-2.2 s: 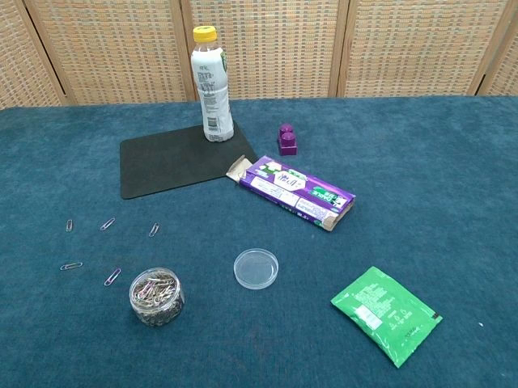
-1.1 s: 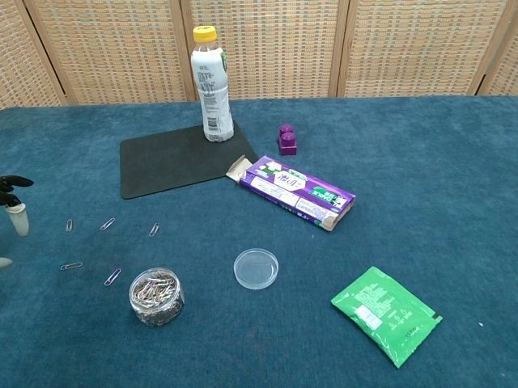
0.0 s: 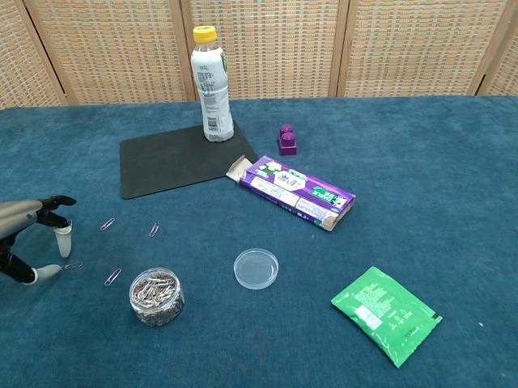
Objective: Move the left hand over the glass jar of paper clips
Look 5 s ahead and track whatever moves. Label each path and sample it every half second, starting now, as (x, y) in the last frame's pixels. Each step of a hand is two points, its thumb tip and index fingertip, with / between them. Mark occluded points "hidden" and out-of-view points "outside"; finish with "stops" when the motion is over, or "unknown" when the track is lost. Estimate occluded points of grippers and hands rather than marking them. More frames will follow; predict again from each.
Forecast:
metal paper clip: (71, 266) (71, 266) (71, 267) (70, 269) (68, 264) (73, 249) (98, 248) (129, 273) (143, 285) (146, 290) (146, 290)
left robot hand: (60, 268)/(66, 257) (65, 270)/(70, 260) (67, 273)/(69, 265) (67, 273)/(67, 268) (66, 267)/(64, 263) (71, 252)/(69, 247) (96, 251)/(94, 247) (128, 275)/(127, 271) (135, 293)/(155, 263) (112, 266)/(146, 217) (58, 221)/(81, 185)

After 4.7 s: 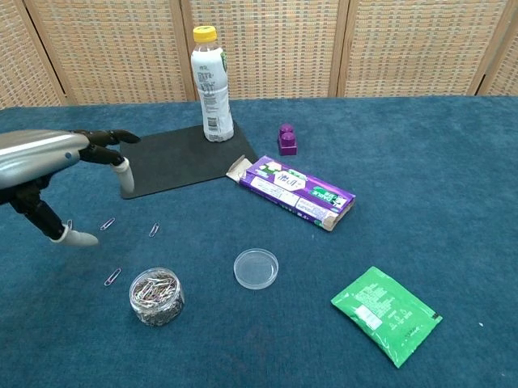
metal paper clip: (70, 226) (70, 226) (70, 226) (70, 226) (70, 225) (70, 225) (69, 225) (69, 216) (84, 203) (141, 252) (149, 270)
left robot hand: (97, 241)/(129, 192) (32, 209)/(49, 180) (50, 234)/(67, 212) (61, 231)/(75, 216) (67, 230)/(77, 220) (70, 229)/(79, 224) (70, 230)/(74, 225) (71, 220)/(71, 217) (87, 206)/(87, 203) (143, 257)/(143, 253) (151, 275)/(151, 271)

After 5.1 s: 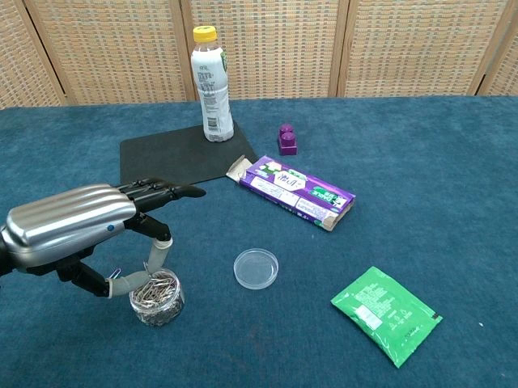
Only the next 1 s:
metal paper clip: (148, 271) (152, 282) (155, 288)
left robot hand: (150, 276)/(150, 272) (154, 284)/(155, 280) (143, 286)/(176, 251)

